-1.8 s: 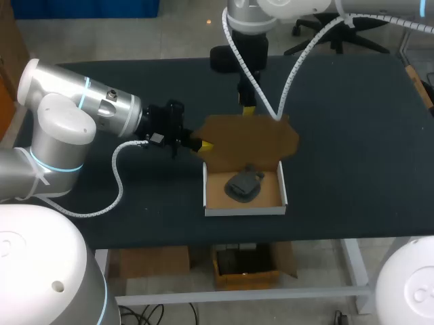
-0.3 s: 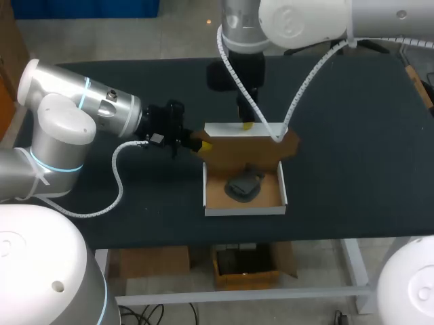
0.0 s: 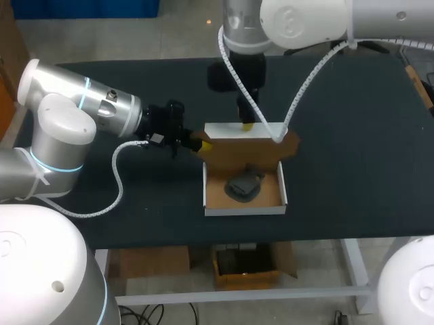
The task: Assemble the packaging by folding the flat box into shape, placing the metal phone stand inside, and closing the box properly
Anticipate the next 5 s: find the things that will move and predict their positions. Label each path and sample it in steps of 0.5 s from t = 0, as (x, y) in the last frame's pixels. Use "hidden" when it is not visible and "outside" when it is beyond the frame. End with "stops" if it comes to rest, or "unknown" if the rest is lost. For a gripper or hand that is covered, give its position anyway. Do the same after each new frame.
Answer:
white cardboard box: (245, 167) (245, 167) (246, 165) (246, 165) (246, 166) (246, 166) (245, 170) (244, 175) (244, 181) (244, 186) (244, 188)
robot's left gripper: (207, 143) (207, 143) (207, 143) (207, 143) (207, 143) (207, 143) (208, 144) (206, 150) (206, 158) (205, 161) (206, 164)
robot's right gripper: (245, 119) (243, 122) (243, 123) (242, 122) (251, 102) (258, 88) (259, 88) (266, 94) (275, 107) (279, 112) (284, 118)

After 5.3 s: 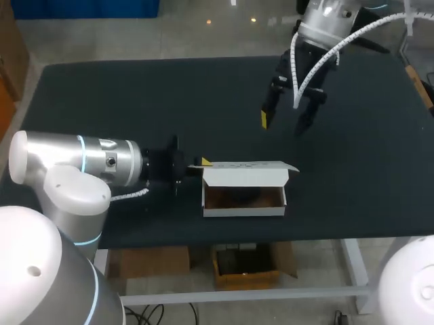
robot's left gripper: (207, 167) (207, 169) (206, 171) (207, 173) (206, 175) (206, 175) (204, 175) (189, 179) (172, 165) (171, 157) (194, 153)
robot's right gripper: (286, 128) (292, 135) (291, 147) (289, 156) (288, 167) (287, 172) (288, 173) (287, 172) (287, 174) (287, 176) (287, 178)

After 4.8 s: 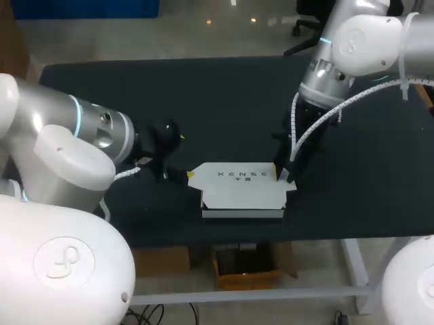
robot's left gripper: (185, 154) (192, 149) (194, 146) (196, 145) (200, 146) (204, 156) (205, 169) (204, 175) (204, 178) (204, 180) (204, 182)
robot's right gripper: (287, 177) (288, 180) (288, 182) (288, 183) (288, 183) (288, 184) (288, 185) (287, 185) (287, 185) stops

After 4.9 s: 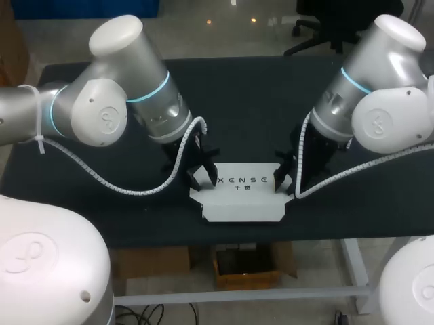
robot's left gripper: (205, 182) (199, 185) (201, 186) (201, 186) (202, 185) (202, 185) (201, 185) (200, 188) (200, 189) stops

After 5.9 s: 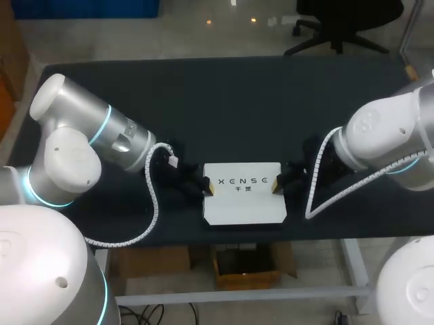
white cardboard box: (244, 194) (244, 194) (245, 192) (245, 191) (245, 190) (245, 188) (245, 188) (245, 187) stops
robot's left gripper: (205, 191) (205, 191) (206, 189) (206, 187) (206, 186) (206, 185) (206, 184) (205, 182) (205, 180) (205, 177) (205, 175)
robot's right gripper: (283, 191) (284, 191) (284, 190) (284, 188) (284, 185) (283, 182) (282, 181) (281, 178) (280, 176) (280, 174) (280, 172)

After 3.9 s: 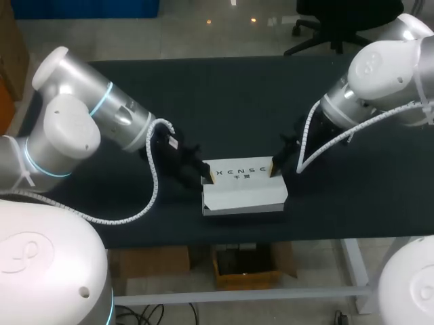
robot's left gripper: (204, 181) (205, 178) (205, 175) (205, 175) (204, 174) (203, 172) (203, 170) (203, 168) (203, 166) stops
robot's right gripper: (281, 176) (281, 175) (280, 173) (280, 172) (279, 172) (278, 169) (277, 169) (277, 167) (277, 166) (276, 164) (275, 163)

